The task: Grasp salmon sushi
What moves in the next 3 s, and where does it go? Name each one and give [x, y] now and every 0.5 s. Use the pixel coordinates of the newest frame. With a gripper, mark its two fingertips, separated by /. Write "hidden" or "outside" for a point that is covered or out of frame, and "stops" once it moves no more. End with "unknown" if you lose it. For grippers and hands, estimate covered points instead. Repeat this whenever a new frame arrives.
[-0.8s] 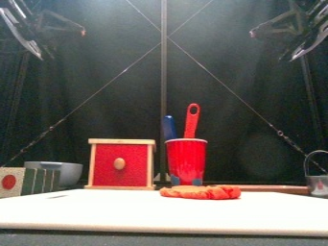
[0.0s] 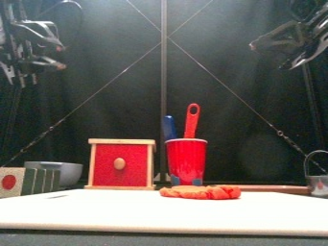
left gripper: [61, 48]/[64, 67] [42, 54]/[32, 105] [30, 74]/[9, 123] outside outside outside outside
right gripper: [251, 45]/[252, 48] [251, 50]/[253, 53] [251, 50]/[253, 54] [251, 53]/[253, 57] [252, 56]/[254, 59] stops

